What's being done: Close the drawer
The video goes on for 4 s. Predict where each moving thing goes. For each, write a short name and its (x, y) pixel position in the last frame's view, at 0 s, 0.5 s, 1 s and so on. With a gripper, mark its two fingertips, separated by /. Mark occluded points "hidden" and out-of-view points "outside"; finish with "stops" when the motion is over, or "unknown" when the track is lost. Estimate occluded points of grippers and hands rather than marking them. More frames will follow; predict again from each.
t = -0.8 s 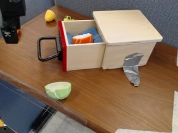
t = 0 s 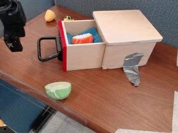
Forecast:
wooden drawer with red front and black handle: (83, 45) (83, 45) (84, 45) (89, 45) (93, 44) (97, 44) (102, 44) (111, 44) (120, 43)
black robot gripper: (17, 51)/(18, 48) (25, 53)/(26, 50) (34, 56)/(34, 52) (39, 54)/(39, 51) (44, 54)/(44, 50) (48, 56)/(48, 52) (53, 57)/(53, 54) (62, 59)/(62, 56) (71, 57)/(70, 54)

